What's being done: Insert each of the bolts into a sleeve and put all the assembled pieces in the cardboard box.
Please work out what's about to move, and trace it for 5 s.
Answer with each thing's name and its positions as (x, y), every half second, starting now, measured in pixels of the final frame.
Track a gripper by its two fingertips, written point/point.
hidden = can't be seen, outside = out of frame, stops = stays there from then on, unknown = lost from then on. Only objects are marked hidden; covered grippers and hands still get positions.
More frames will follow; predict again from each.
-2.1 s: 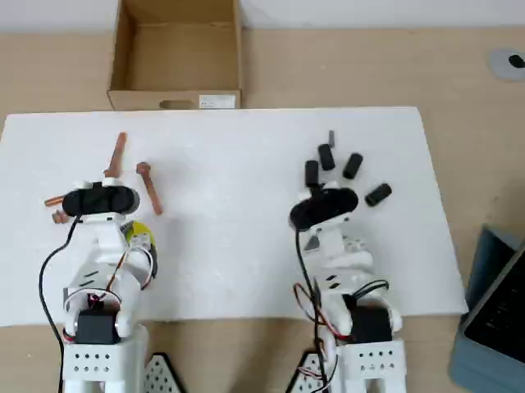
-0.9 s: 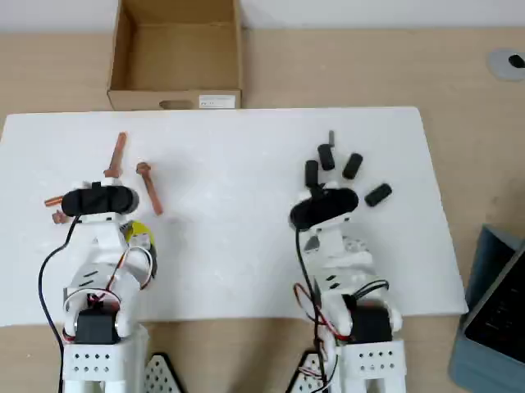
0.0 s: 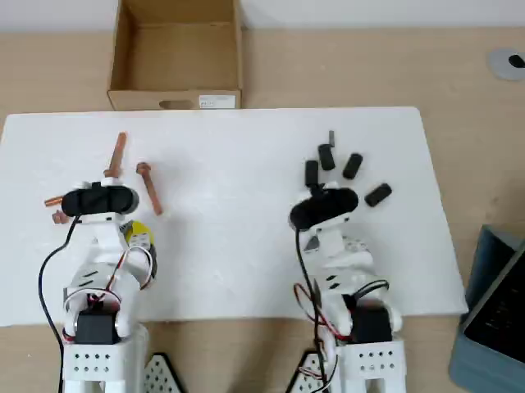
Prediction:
left gripper: (131, 220)/(126, 219) (131, 220)/(126, 219) (127, 218)/(121, 218) (123, 216)/(117, 216) (114, 214)/(108, 214) (109, 194)/(103, 195) (107, 172)/(101, 174) (108, 168)/(101, 170) stops
right gripper: (314, 219)/(321, 218) (314, 219)/(321, 218) (315, 217)/(322, 216) (317, 215)/(323, 214) (331, 199)/(338, 197) (341, 165)/(348, 163) (344, 152)/(353, 152) (345, 153)/(358, 154) (346, 156)/(363, 158) (347, 160)/(367, 163) (349, 163)/(369, 167)

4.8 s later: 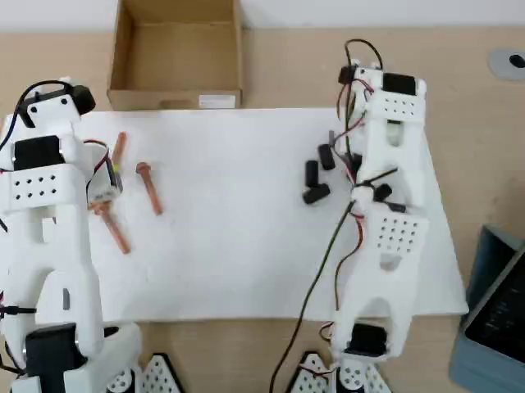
copper bolt: (149, 188) (149, 188) (149, 188) (149, 188) (149, 188) (149, 188) (149, 188) (148, 189) (147, 189) (141, 162) (140, 170)
black sleeve: (353, 165) (357, 166) (357, 166) (338, 158) (347, 168) (351, 184) (349, 203) (348, 200) (347, 198) (353, 205) hidden
left gripper: (111, 168)/(103, 170) (111, 168)/(103, 170) (112, 170)/(105, 172) (112, 170)/(105, 172) (109, 181)/(99, 178) (113, 186)/(101, 180) (128, 182)/(114, 176) (133, 180)/(123, 176) (139, 178)/(131, 175) (139, 150)/(130, 151) (135, 155)/(126, 156)
right gripper: (348, 163)/(370, 167) (351, 164)/(367, 168) (351, 164)/(365, 168) (331, 156)/(345, 157) (340, 164)/(354, 163) (343, 179)/(358, 176) (340, 197)/(355, 194) (340, 195)/(355, 193) (340, 193)/(354, 191) (345, 198)/(360, 196) (363, 206)/(379, 205)

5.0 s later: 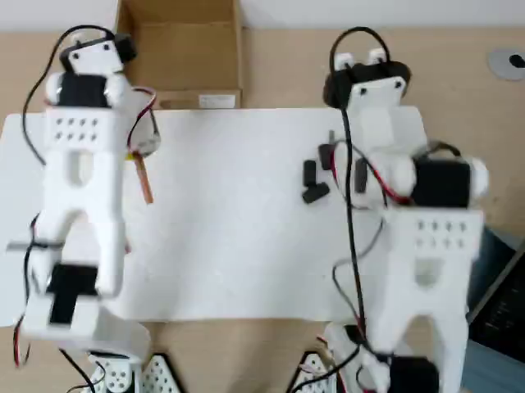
copper bolt: (140, 170) (130, 223) (126, 222) (133, 217) (165, 213) (196, 209) (217, 208) (221, 213) (226, 218) stops
left gripper: (135, 155)/(126, 156) (134, 185)/(123, 187) (133, 205)/(121, 206) (135, 190)/(122, 196) (163, 188)/(150, 194) (192, 186)/(178, 191) (212, 188)/(198, 192) (218, 194)/(204, 196) (224, 200)/(210, 201) (232, 206)/(212, 206) (236, 208)/(211, 208)
right gripper: (363, 206)/(379, 205) (361, 246)/(377, 243) (348, 237)/(364, 233) (323, 228)/(339, 224) (291, 231)/(305, 224) (258, 234)/(271, 224) (239, 236)/(251, 225) (239, 238)/(252, 227) (240, 240)/(252, 228) (239, 238)/(251, 226) (237, 235)/(250, 223)

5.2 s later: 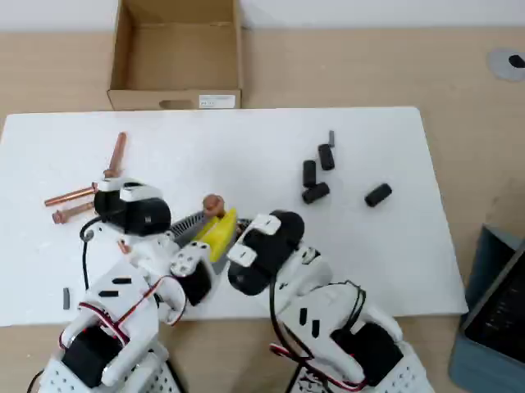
copper bolt: (228, 219) (232, 226) (239, 227) (245, 228) (250, 228) hidden hidden hidden hidden hidden hidden
left gripper: (235, 208)/(211, 209) (241, 213)/(215, 213) (212, 198)/(193, 198) (183, 184)/(172, 184) (157, 175)/(152, 175) (146, 193)/(141, 193) (138, 207)/(132, 207) (139, 210)/(134, 209) (139, 210)/(134, 209) (139, 213)/(134, 212) (139, 215)/(134, 215)
right gripper: (237, 235)/(249, 223) (236, 233)/(249, 219) (237, 232)/(251, 217) (238, 231)/(253, 215) (237, 215)/(253, 200) (228, 143)/(243, 132) (218, 80)/(231, 73) (204, 67)/(216, 60) (207, 77)/(219, 70) (216, 79)/(230, 71) (224, 81)/(241, 72)

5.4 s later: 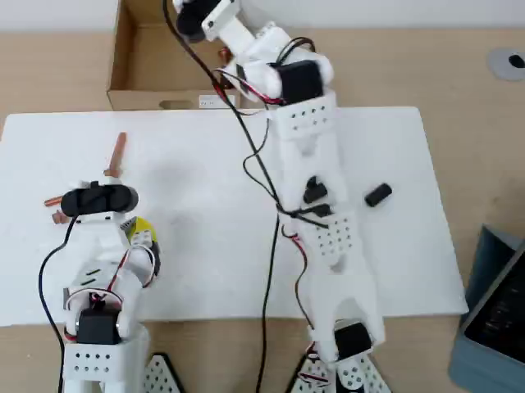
black sleeve: (309, 173) (309, 173) (309, 173) (309, 173) (309, 173) (309, 173) (313, 171) (308, 155) (312, 155) hidden hidden
left gripper: (139, 217)/(135, 217) (139, 217)/(135, 217) (139, 217)/(135, 217) (139, 217)/(135, 217) (139, 217)/(135, 217) (139, 217)/(135, 217) (139, 217)/(135, 217) (139, 217)/(135, 217) (139, 216)/(133, 216) (132, 211)/(123, 209) (111, 216)/(101, 205)
right gripper: (231, 82)/(250, 73) (258, 108)/(277, 101) (285, 134)/(304, 128) (299, 157)/(319, 151) (301, 168)/(322, 163) (302, 173)/(323, 167) (309, 175)/(319, 165) (307, 159)/(313, 148) (312, 163)/(318, 151) (337, 192)/(345, 180) (386, 209)/(394, 199)

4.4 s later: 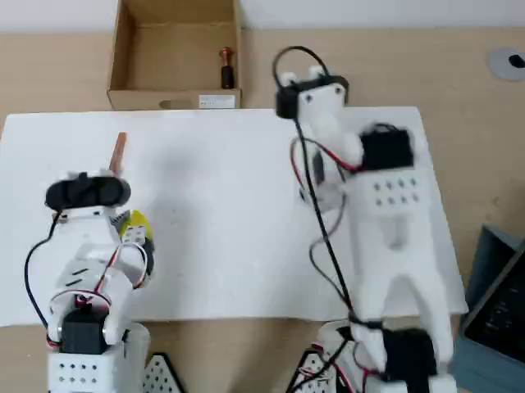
copper bolt: hidden (113, 228) (113, 228) (113, 228) (113, 228) (113, 228) (109, 227) (101, 213) (111, 199) (132, 201) (141, 192)
left gripper: (137, 210)/(129, 210) (112, 215)/(102, 205) (106, 219)/(98, 205) (99, 222)/(94, 205) (96, 226)/(94, 207) (100, 228)/(99, 212) (99, 226)/(99, 214) (92, 210)/(93, 199) (109, 189)/(105, 183) (140, 186)/(126, 185) (146, 179)/(131, 180)
right gripper: (325, 188)/(332, 176) (386, 209)/(394, 198) (387, 211)/(395, 200) (388, 213)/(396, 202) (389, 214)/(397, 203) (389, 214)/(397, 203) (389, 214)/(397, 202) (391, 212)/(399, 200) (393, 212)/(401, 199) (376, 215)/(385, 203) (332, 220)/(342, 209)

